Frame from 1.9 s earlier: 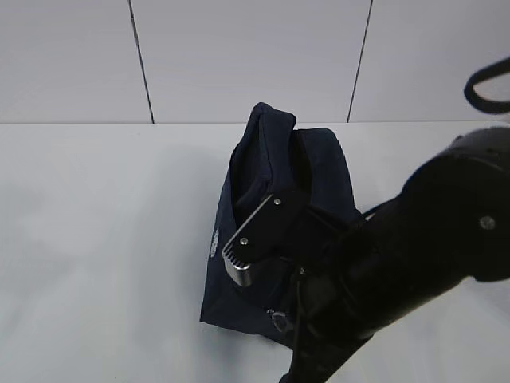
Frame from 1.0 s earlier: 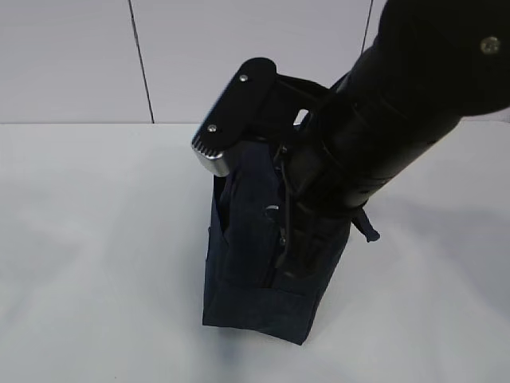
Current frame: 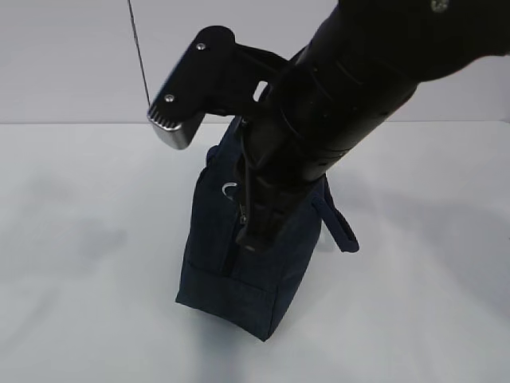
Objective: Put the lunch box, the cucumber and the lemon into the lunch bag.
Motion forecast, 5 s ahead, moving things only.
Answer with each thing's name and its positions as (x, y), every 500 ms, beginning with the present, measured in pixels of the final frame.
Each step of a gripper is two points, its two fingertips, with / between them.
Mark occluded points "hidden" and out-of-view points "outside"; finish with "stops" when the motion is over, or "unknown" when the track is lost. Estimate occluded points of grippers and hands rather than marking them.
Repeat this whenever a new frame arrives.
navy fabric lunch bag: (251, 225) (253, 222) (254, 218) (248, 217) (241, 216) stops
robot's left gripper: outside (74, 227)/(90, 249) (144, 201)/(159, 220) (161, 181)/(177, 198) (173, 180)/(189, 195) (184, 176)/(200, 190) (200, 187)/(201, 188) stops
robot's right gripper: (247, 197)/(247, 196) (247, 197)/(247, 196) (241, 170)/(242, 169) (242, 161)/(242, 161) (225, 153)/(225, 153) (218, 156)/(219, 156) (219, 157)/(219, 157) (230, 149)/(231, 149) (239, 130)/(239, 129) (251, 135)/(251, 134) (258, 124)/(259, 124)

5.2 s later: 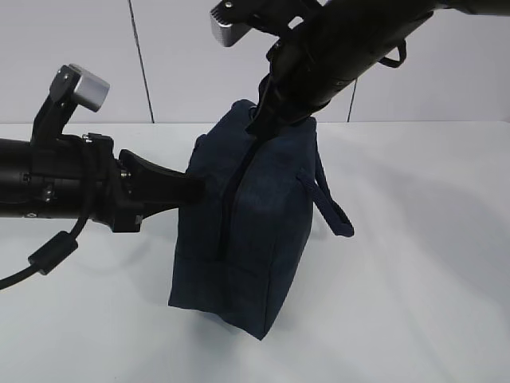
navy fabric lunch bag: (244, 219) (244, 219) (243, 219) (242, 219) (240, 218) (239, 218) (238, 217) (237, 217) stops
robot's left gripper: (202, 190)/(202, 190) (202, 192)/(202, 192) (202, 193)/(202, 193) (201, 193)/(201, 193) (198, 193)/(198, 193) (194, 193)/(194, 194) (193, 192)/(194, 192) (169, 183)/(190, 197) (149, 159)/(178, 174) (122, 177)/(148, 196) outside/(5, 274)
robot's right gripper: (265, 120)/(265, 120) (273, 102)/(273, 102) (271, 102)/(271, 102) (281, 104)/(282, 104) (278, 133)/(278, 133) (274, 153)/(274, 153) (272, 140)/(278, 144) (285, 97)/(295, 104) (292, 75)/(303, 82) (302, 45)/(320, 52) outside

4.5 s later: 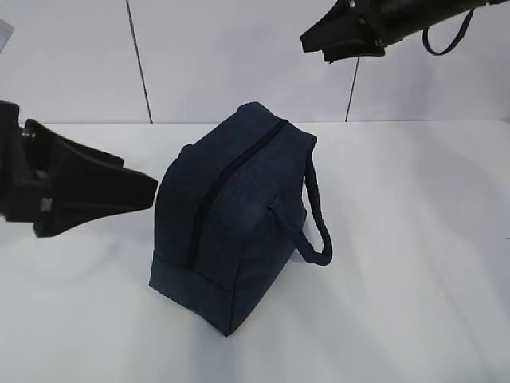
robot's left gripper: (124, 174)/(151, 193) outside/(11, 270) outside stops
robot's right gripper: (302, 46)/(320, 54) outside outside outside stops

